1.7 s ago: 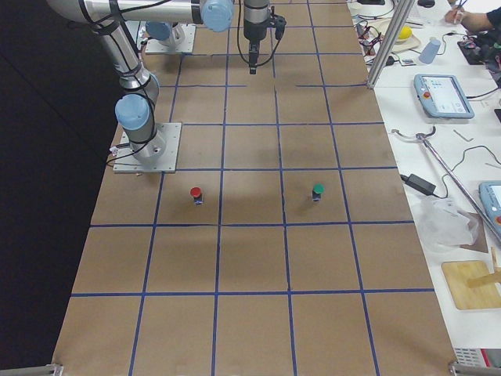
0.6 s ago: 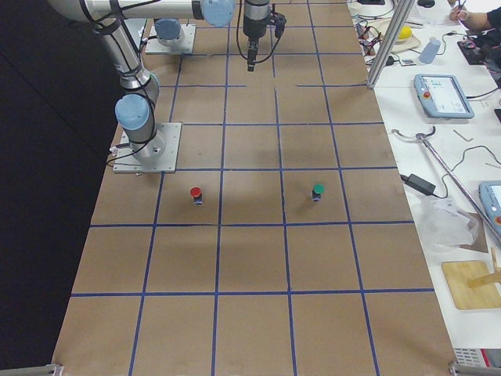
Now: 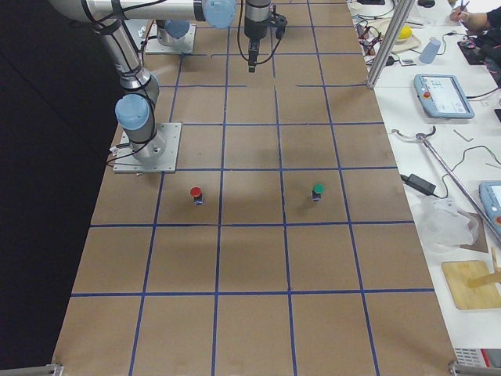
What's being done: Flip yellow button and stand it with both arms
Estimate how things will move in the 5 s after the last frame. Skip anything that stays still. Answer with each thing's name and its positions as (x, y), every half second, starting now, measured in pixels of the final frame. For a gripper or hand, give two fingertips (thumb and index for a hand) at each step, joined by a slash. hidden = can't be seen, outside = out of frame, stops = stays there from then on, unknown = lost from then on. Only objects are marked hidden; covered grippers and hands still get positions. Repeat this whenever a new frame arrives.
robot's left gripper: (258, 3)/(261, 9) (260, 9)/(262, 15) (261, 12)/(263, 17) (261, 13)/(263, 18) (262, 13)/(264, 18) (263, 14)/(264, 17) (262, 21)/(262, 22) (269, 34)/(270, 31) (273, 30)/(274, 23) (265, 33)/(266, 25) (261, 29)/(262, 20)
robot's right gripper: (253, 57)/(251, 72) (253, 57)/(251, 73) (251, 59)/(249, 74) (250, 62)/(249, 77) (251, 61)/(249, 76) (250, 61)/(248, 77) (250, 61)/(248, 76) (258, 46)/(251, 66) (266, 33)/(253, 52) (272, 23)/(256, 41) (273, 22)/(257, 39)

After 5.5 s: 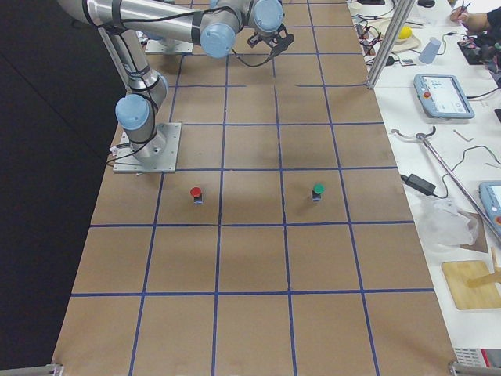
yellow push button: hidden hidden hidden (250, 32) (251, 43) (253, 56) (255, 69) (260, 96) (263, 125) (262, 154) (262, 183)
human hand: (458, 11)/(451, 15) (458, 11)/(451, 15) (458, 11)/(451, 15) (458, 11)/(451, 15) (458, 11)/(451, 15) (458, 11)/(451, 15) (458, 11)/(451, 15) (458, 11)/(451, 15) (462, 14)/(455, 18) (471, 23)/(465, 28) (480, 33)/(475, 37)
robot's left gripper: (260, 28)/(261, 19) (260, 28)/(261, 19) (260, 27)/(261, 18) (259, 25)/(260, 16) (260, 30)/(262, 6) (267, 33)/(268, 15) (275, 33)/(275, 26) (268, 19)/(268, 22) outside/(261, 8) outside/(262, 3) outside/(262, 2)
robot's right gripper: (273, 25)/(256, 41) (269, 22)/(252, 37) (267, 22)/(254, 34) (265, 23)/(256, 31) (265, 24)/(257, 31) (267, 36)/(260, 43) (262, 62)/(258, 71) (263, 99)/(264, 109) (270, 141)/(274, 149) (268, 167)/(274, 174) (261, 180)/(268, 186)

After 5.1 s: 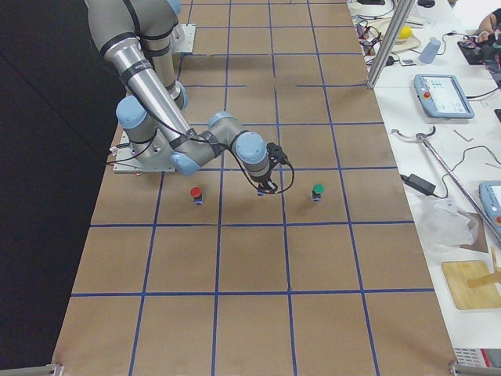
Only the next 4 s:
human hand: (481, 34)/(477, 39) (485, 24)/(480, 29) outside outside outside outside outside outside outside
robot's right gripper: (261, 181)/(268, 188) (261, 181)/(267, 188) (258, 186)/(264, 192) (258, 185)/(264, 192) (254, 180)/(267, 196) (255, 173)/(266, 192) (262, 144)/(268, 165) (256, 86)/(254, 106) (247, 56)/(243, 72)

